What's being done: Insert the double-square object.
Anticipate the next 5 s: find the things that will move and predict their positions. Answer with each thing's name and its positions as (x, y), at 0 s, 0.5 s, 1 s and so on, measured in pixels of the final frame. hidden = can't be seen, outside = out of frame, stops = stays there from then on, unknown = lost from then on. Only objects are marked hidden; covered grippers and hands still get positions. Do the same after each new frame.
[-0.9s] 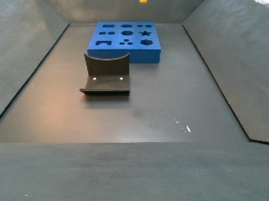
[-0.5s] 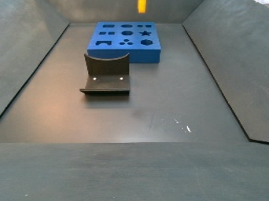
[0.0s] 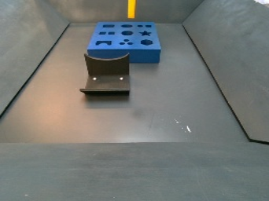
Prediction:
yellow double-square peg: (132, 8) (125, 10) (121, 10) (117, 10) (111, 11) (105, 12) (102, 12) (103, 13) (103, 13) (105, 14) (106, 16)

